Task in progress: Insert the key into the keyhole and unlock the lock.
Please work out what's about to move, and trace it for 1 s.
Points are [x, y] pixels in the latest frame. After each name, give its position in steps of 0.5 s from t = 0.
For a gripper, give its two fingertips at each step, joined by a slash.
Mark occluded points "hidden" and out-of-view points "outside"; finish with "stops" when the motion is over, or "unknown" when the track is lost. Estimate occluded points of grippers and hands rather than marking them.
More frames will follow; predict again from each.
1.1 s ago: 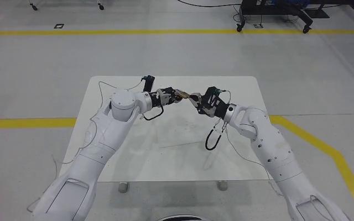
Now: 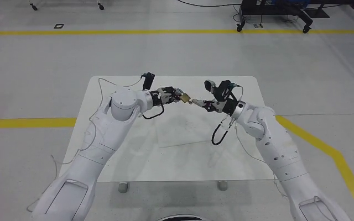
brass padlock: [184, 96] [186, 117] [179, 124]
small key: [190, 102] [190, 123] [180, 130]
robot's left gripper: [181, 92]/[181, 91] [185, 112]/[185, 111] [173, 120]/[190, 112]
robot's right gripper: [192, 103]/[206, 82] [200, 103]/[220, 77] [200, 103]/[220, 77]

